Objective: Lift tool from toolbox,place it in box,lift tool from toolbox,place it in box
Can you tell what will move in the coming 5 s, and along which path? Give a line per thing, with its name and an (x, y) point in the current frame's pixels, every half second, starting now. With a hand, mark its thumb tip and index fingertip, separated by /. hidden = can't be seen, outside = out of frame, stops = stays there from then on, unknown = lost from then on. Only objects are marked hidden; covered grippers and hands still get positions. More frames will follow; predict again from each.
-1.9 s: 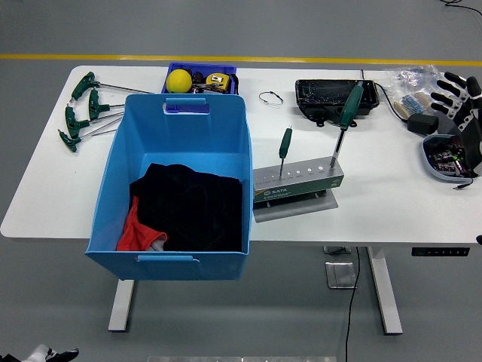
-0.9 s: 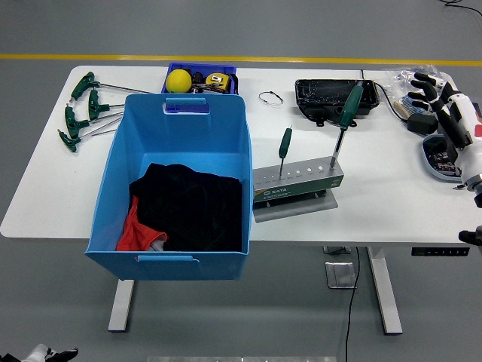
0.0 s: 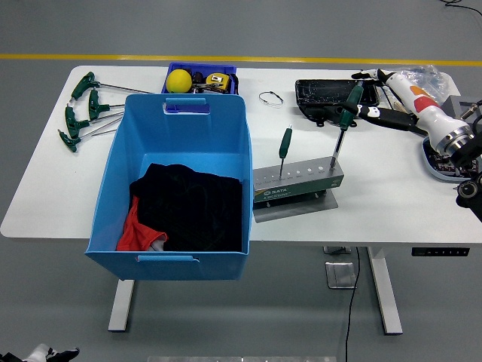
right robot hand: (344, 106)/(352, 76) (334, 114)/(346, 80) (335, 123)/(347, 89) (340, 123)/(353, 90) (346, 119)/(362, 84) (342, 123)/(357, 86) (337, 129)/(349, 95) (340, 127)/(355, 93) (350, 122)/(367, 89) (357, 116)/(373, 85) (350, 122)/(369, 88)
human hand on the left: outside outside outside outside outside outside outside outside outside (44, 31)/(45, 43) (81, 39)/(80, 47)

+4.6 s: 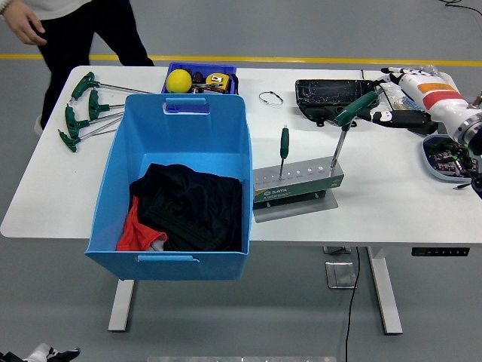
right robot hand: (357, 114)/(373, 83) (349, 124)/(368, 90) (364, 117)/(379, 88) (397, 93)/(411, 68) (428, 82)/(423, 63) (446, 58)/(430, 48) (387, 81)/(384, 49) (349, 137)/(348, 85) (340, 148)/(340, 100) (337, 143)/(345, 106) (337, 144)/(351, 109)
human hand on the left: (44, 31)/(45, 43) (90, 41)/(88, 48) (154, 10)/(149, 14) (169, 5)/(164, 9) (176, 7)/(170, 10) stops
human hand on the right: outside (260, 26)/(273, 37) (294, 140)/(313, 158) (300, 155)/(316, 163) (302, 161)/(317, 165) stops

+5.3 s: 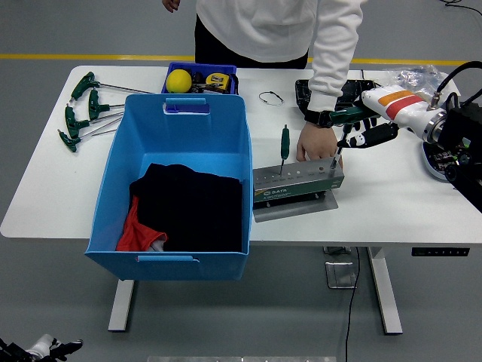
large green T-handle hex key: (354, 125) (353, 127) (351, 127) (350, 123) (352, 119) (354, 114) (355, 109) (352, 105) (349, 99) (345, 87) (301, 80)
right robot hand: (337, 144)/(354, 112) (335, 146)/(352, 115) (334, 140)/(353, 112) (336, 136)/(358, 110) (339, 132)/(362, 105) (341, 122)/(364, 97) (341, 113)/(366, 90) (337, 106)/(363, 84) (336, 97)/(361, 76) (332, 85)/(359, 60) (285, 78)/(313, 46)
human hand on the right: (301, 161)/(316, 165) (302, 161)/(317, 165) (303, 161)/(318, 165) (303, 159)/(318, 164) (303, 159)/(319, 162) (296, 156)/(313, 162) (288, 154)/(300, 162) (282, 150)/(293, 162) (275, 148)/(287, 160) (275, 149)/(286, 161) (272, 154)/(284, 163)

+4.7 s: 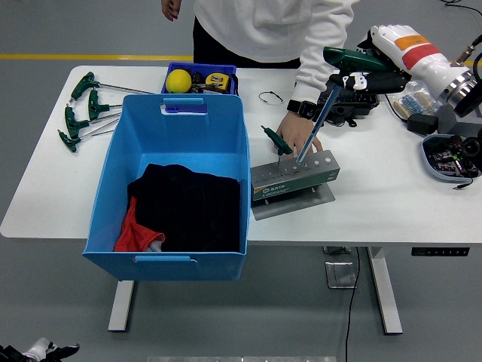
large green T-handle hex key: (344, 81) (272, 79) (204, 91) (179, 143) (170, 182) (161, 203) stops
right robot hand: (331, 78)/(359, 52) (255, 78)/(283, 42) (186, 94)/(209, 49) (164, 148)/(177, 106) (157, 186)/(162, 146) (158, 189)/(155, 152) (181, 158)/(177, 126) (239, 167)/(237, 138) (264, 177)/(264, 150) (273, 185)/(277, 158) (277, 188)/(283, 162)
human hand on the left: (177, 17)/(172, 20) (178, 16)/(173, 20) (179, 15)/(174, 18) (177, 15)/(172, 18) (179, 30)/(175, 37) (172, 61)/(161, 61) (166, 75)/(151, 69) stops
human hand on the right: (276, 149)/(288, 161) (269, 157)/(281, 164) (262, 163)/(275, 167) (261, 163)/(274, 167) (262, 163)/(274, 167) (263, 161)/(274, 166) stops

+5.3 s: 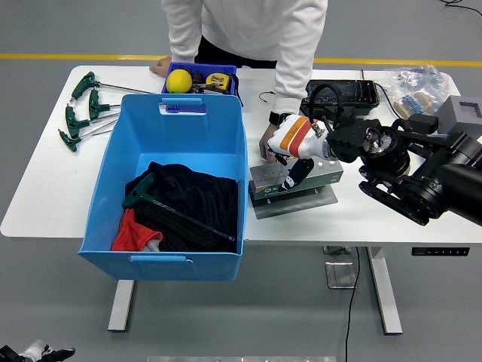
small green T-handle hex key: (286, 149) (291, 146) (291, 138) (283, 117) (254, 86) (203, 132) (181, 187) (172, 217) stops
right robot hand: (279, 189)/(285, 164) (283, 183)/(294, 157) (278, 174)/(293, 148) (260, 147)/(282, 121) (225, 112)/(255, 84) (178, 156)/(201, 126) (162, 194)/(160, 158) (166, 178)/(144, 132) (197, 146)/(178, 81) (361, 90)/(335, 69) (400, 116)/(368, 107)
left robot hand: (74, 351)/(59, 360) (74, 346)/(59, 360) (73, 346)/(58, 360) (71, 348)/(56, 360) (70, 350)/(56, 360) (71, 352)/(57, 360) (71, 352)/(58, 360) (73, 349)/(59, 360) (77, 346)/(61, 360) (80, 336)/(63, 352) (83, 339)/(66, 355)
human hand on the left: (166, 75)/(151, 69) (166, 74)/(150, 69) (169, 68)/(155, 66) (180, 38)/(174, 45) (169, 2)/(163, 5) outside outside outside outside outside outside
human hand on the right: (264, 158)/(273, 165) (270, 158)/(280, 165) (282, 152)/(290, 162) (292, 121)/(298, 132) (243, 28)/(252, 31) (150, 30)/(159, 30) (59, 47)/(66, 51) outside outside outside outside

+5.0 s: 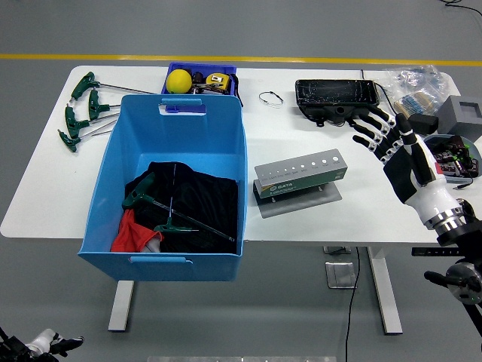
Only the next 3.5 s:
right robot hand: (400, 116)/(368, 107) (410, 110)/(379, 102) (410, 111)/(380, 104) (415, 109)/(383, 103) (424, 106)/(391, 99) (430, 103)/(394, 98) (441, 102)/(404, 97) (436, 108)/(398, 103)

